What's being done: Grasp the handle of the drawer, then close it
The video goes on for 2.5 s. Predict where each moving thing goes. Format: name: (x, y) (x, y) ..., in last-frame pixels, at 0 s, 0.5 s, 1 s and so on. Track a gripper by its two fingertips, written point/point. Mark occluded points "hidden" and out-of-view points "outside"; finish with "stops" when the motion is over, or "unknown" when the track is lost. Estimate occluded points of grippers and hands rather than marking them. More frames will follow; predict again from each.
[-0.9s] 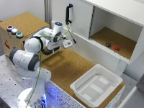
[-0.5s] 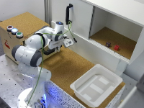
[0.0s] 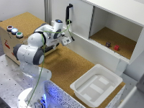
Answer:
wooden drawer with black handle: (44, 48) (40, 45) (36, 42) stops
gripper: (55, 46)/(55, 46) (50, 42)/(50, 43) (46, 39)/(46, 39) (45, 38)/(45, 38) (46, 38)/(46, 38) (48, 38)/(45, 38)

